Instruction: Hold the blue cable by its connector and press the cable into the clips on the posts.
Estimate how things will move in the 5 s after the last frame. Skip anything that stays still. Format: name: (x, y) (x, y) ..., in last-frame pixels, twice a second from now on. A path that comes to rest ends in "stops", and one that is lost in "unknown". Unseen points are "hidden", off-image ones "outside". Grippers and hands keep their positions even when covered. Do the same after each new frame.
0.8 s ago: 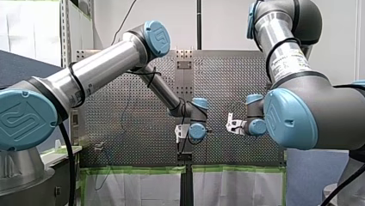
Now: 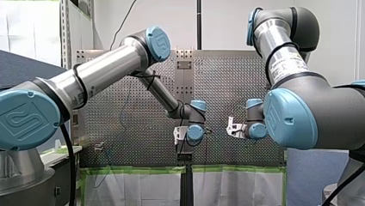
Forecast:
robot's left gripper: (198, 133) (197, 128) (199, 125) (196, 124) (195, 124) (192, 123) (195, 128) (203, 129) (206, 135) (207, 131) (207, 131)
robot's right gripper: (239, 133) (241, 132) (241, 130) (242, 126) stops

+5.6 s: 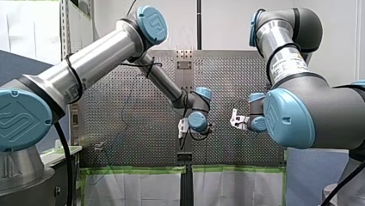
robot's left gripper: (207, 129) (203, 118) (197, 108) (190, 100) (189, 90) (177, 88) (166, 91) (158, 104) stops
robot's right gripper: (243, 124) (243, 124) (243, 125) (243, 125) (242, 125) (242, 122) (244, 111) (244, 99) stops

